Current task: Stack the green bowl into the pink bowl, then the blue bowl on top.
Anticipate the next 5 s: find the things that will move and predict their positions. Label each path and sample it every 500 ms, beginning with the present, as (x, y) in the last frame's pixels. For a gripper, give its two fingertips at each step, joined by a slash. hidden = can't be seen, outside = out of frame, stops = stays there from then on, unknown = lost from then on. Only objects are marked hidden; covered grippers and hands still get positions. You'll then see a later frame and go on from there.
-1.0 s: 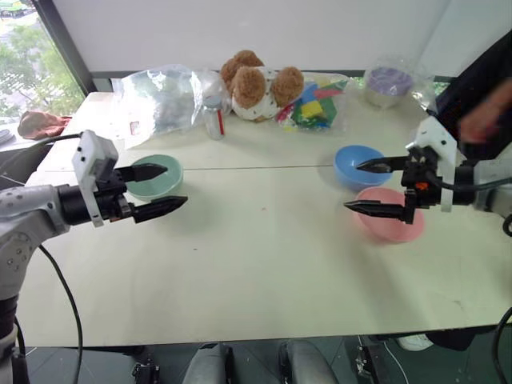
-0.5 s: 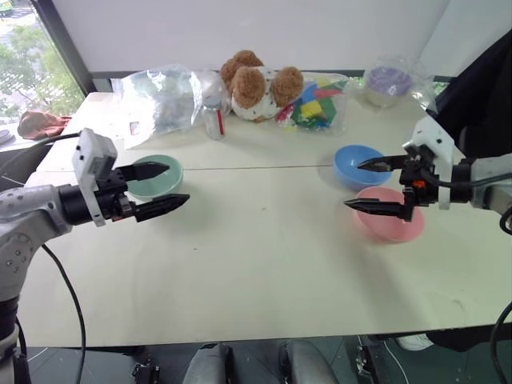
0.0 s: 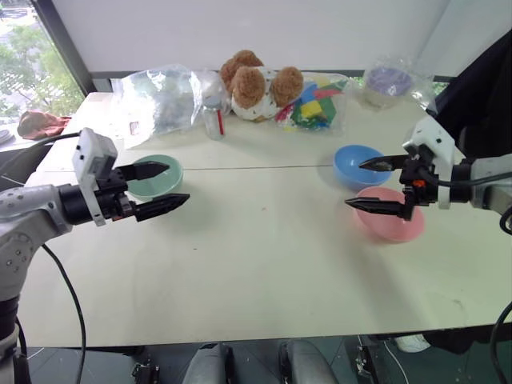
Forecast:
pink bowl: (389, 214) (389, 214) (376, 211) (318, 198) (294, 210) (271, 222) stops
green bowl: (154, 178) (154, 178) (154, 178) (154, 178) (154, 178) (154, 178) (186, 180) (227, 181) (268, 182) (273, 211) (274, 219)
left gripper: (170, 166)/(190, 196) (191, 182)/(201, 217) (202, 184)/(206, 222) (192, 179)/(198, 216) (173, 180)/(184, 215) (154, 181)/(170, 214) (173, 188)/(186, 215) (211, 193)/(219, 214) (249, 198)/(253, 214) (264, 197)/(257, 223) (240, 168)/(235, 205)
right gripper: (358, 166)/(344, 201) (380, 212)/(361, 238) (374, 227)/(359, 244) (325, 206)/(313, 224) (313, 182)/(306, 211) (301, 157)/(299, 198) (328, 160)/(319, 196) (350, 165)/(337, 199) (373, 170)/(355, 203) (374, 176)/(356, 210) (365, 172)/(346, 201)

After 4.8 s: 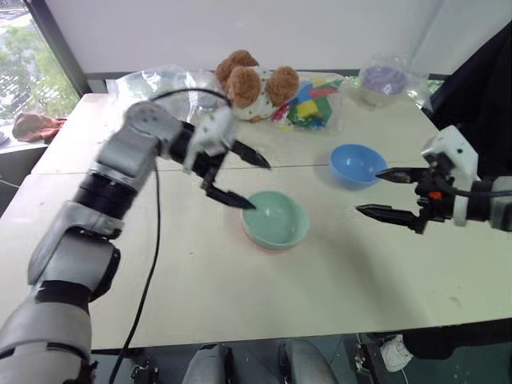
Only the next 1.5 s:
blue bowl: (362, 167) (362, 167) (357, 162) (294, 188)
left gripper: (270, 167)/(256, 208) (195, 170)/(203, 202) (176, 185)/(190, 216) (181, 186)/(190, 219)
right gripper: (374, 175)/(356, 208) (350, 167)/(331, 190) (344, 167)/(334, 178) (306, 201)/(293, 219)

